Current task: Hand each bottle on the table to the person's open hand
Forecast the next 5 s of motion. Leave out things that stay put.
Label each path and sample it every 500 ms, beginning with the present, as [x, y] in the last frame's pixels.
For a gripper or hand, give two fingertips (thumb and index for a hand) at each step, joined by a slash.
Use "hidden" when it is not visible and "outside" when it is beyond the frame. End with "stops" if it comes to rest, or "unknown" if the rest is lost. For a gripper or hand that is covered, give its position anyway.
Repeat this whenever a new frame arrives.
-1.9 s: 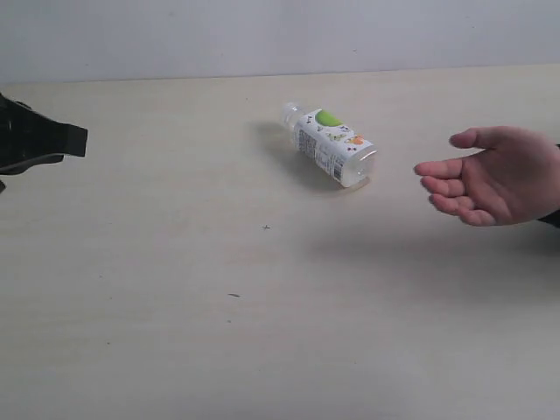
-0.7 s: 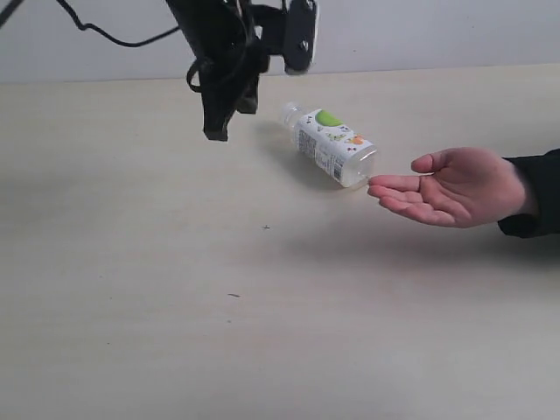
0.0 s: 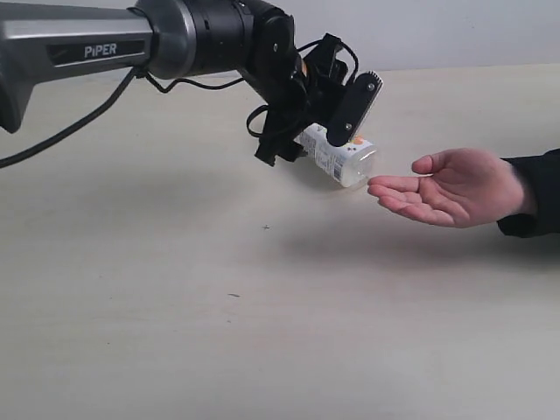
clear plastic bottle with white fruit label: [331, 145] [331, 145] [331, 145] [331, 145] [331, 145] [331, 145] [331, 145] [331, 145] [331, 145] [342, 104] [355, 52]
person's hand: [413, 166]/[368, 181] [413, 166]/[368, 181] [412, 167]/[368, 180] [411, 168]/[367, 181] [410, 170]/[367, 182] [411, 171]/[368, 183] [412, 173]/[368, 186] [412, 175]/[368, 189] [406, 173]/[364, 187] stops
robot's left gripper: [354, 105]/[317, 158] [368, 110]/[329, 159] [368, 109]/[331, 159] [355, 118]/[341, 152] [310, 110]/[310, 110] [228, 133]/[228, 134] [93, 201]/[94, 201] [56, 220]/[56, 220] stops
robot's right gripper: outside outside outside outside outside outside outside [380, 26]/[388, 26] [319, 131]/[362, 109] [320, 155]/[357, 135] [319, 119]/[350, 106]

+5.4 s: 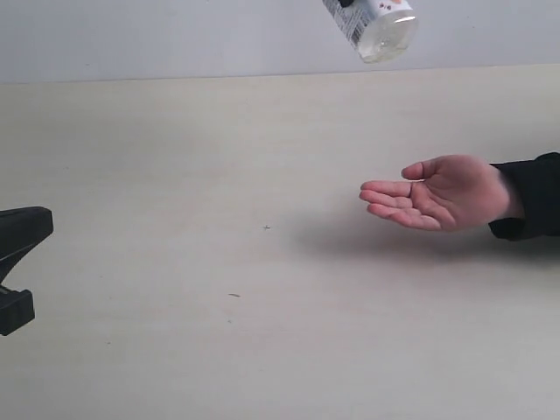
clear plastic bottle with white fruit label: [366, 10] [425, 63] [470, 165] [453, 181] [439, 193] [443, 192] hidden hidden hidden hidden hidden
person's hand: [403, 173]/[361, 186] [403, 166]/[361, 178] [407, 173]/[367, 186] [409, 172]/[370, 185] [411, 171]/[373, 183] [422, 166]/[378, 181] outside outside outside outside outside
robot's right gripper: [344, 5]/outside [396, 56]/[450, 50] [433, 155]/[493, 152] [408, 180]/[462, 180] [406, 186]/[467, 182] [405, 134]/[496, 119] outside outside outside outside outside

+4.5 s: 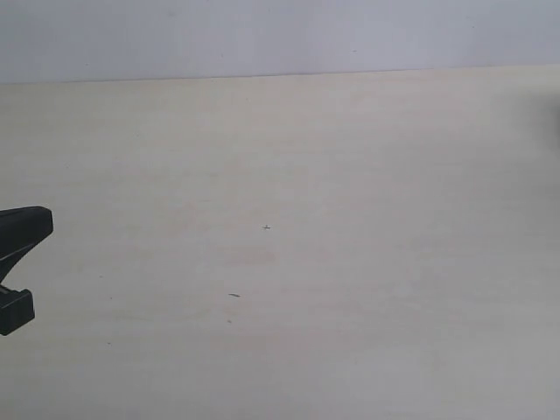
robot's left gripper: [56, 220]/[56, 220] [56, 220]/[56, 220] [56, 220]/[56, 220] [53, 218]/[54, 218] outside outside outside stops

